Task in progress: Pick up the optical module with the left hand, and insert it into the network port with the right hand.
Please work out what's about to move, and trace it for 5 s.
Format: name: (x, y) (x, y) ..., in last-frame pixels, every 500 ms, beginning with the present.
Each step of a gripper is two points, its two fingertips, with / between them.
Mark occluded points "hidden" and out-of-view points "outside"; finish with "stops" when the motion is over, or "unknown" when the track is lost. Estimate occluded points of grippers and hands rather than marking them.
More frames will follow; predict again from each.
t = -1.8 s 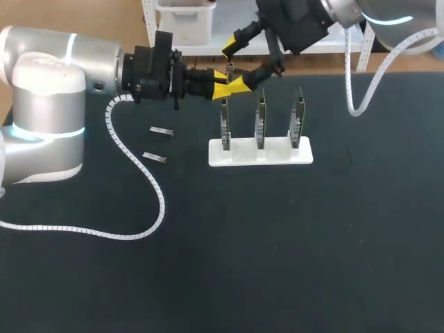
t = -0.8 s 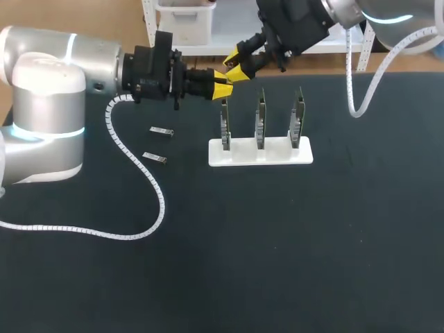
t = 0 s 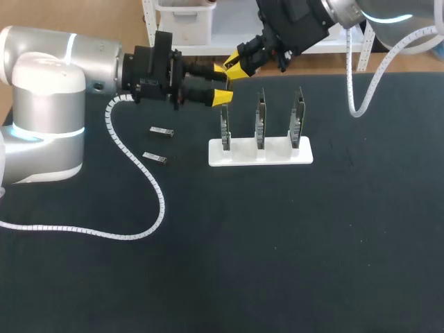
silver optical module: (229, 78) (229, 78) (229, 78) (229, 78) (229, 79) (228, 84) (227, 86) (225, 87) stops
robot's left gripper: (230, 78)/(231, 94) (229, 71)/(230, 102) (217, 62)/(217, 94) (201, 58)/(201, 90) (194, 55)/(193, 85) stops
robot's right gripper: (228, 73)/(228, 68) (228, 73)/(228, 68) (228, 73)/(228, 68) (228, 73)/(228, 68) (228, 73)/(228, 68) (227, 78)/(226, 73) (224, 79)/(222, 75) (224, 84)/(223, 80) stops

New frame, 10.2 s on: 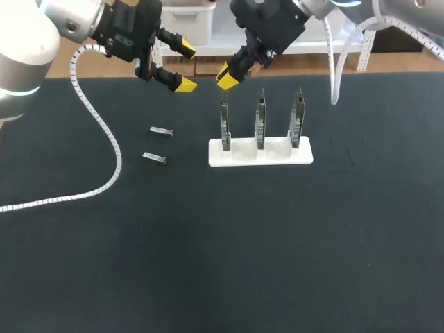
silver optical module: (223, 89) (223, 89) (223, 89) (223, 92) (223, 95) (224, 99) (224, 103) (224, 106) stops
robot's right gripper: (221, 85)/(221, 81) (221, 85)/(220, 81) (220, 84)/(219, 80) (221, 87)/(220, 83) (222, 91)/(221, 87) (221, 96)/(219, 86) (222, 89)/(219, 77) (220, 87)/(220, 86) (220, 92)/(219, 92) (219, 95)/(219, 95) (220, 96)/(220, 96)

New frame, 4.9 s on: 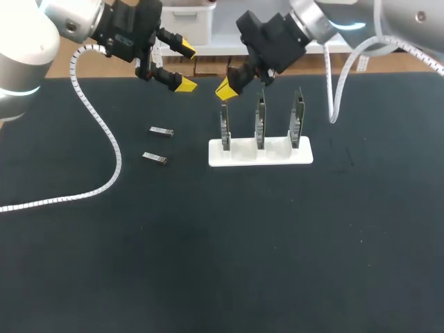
robot's right gripper: (220, 96)/(220, 95) (221, 97)/(221, 97) (219, 92)/(219, 92) (221, 85)/(221, 85) (246, 72)/(246, 72) (272, 81)/(272, 81) (290, 78)/(290, 78) (267, 80)/(263, 57) (283, 89)/(278, 56) (292, 93)/(284, 62) (294, 88)/(284, 60)

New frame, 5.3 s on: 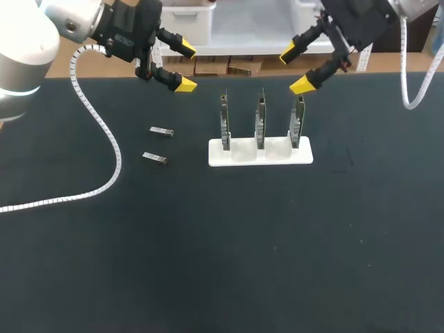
robot's left gripper: (193, 55)/(193, 86) (193, 55)/(193, 86) (193, 55)/(193, 86) (194, 57)/(193, 88) (160, 74)/(157, 102) (150, 94)/(146, 120) (149, 95)/(144, 121) (148, 107)/(139, 135) (143, 130)/(132, 159) (147, 134)/(136, 164) (155, 137)/(142, 164)

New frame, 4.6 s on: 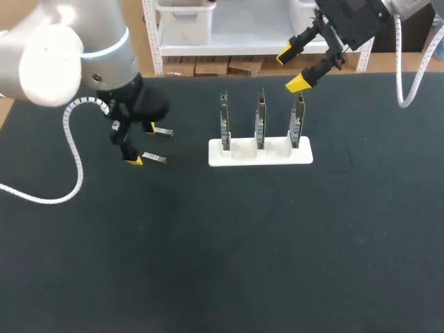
silver optical module: (155, 158) (155, 158) (155, 158) (155, 158) (155, 158) (155, 158) (155, 158) (155, 158) (155, 158) (155, 158) (162, 145)
robot's left gripper: (150, 133)/(138, 162) (154, 136)/(141, 163) (155, 136)/(141, 162) (153, 135)/(138, 161) (152, 139)/(137, 166) (153, 142)/(138, 168) (154, 143)/(139, 168) (155, 143)/(140, 168) (154, 142)/(140, 167) (148, 152)/(143, 160) (151, 151)/(149, 154)

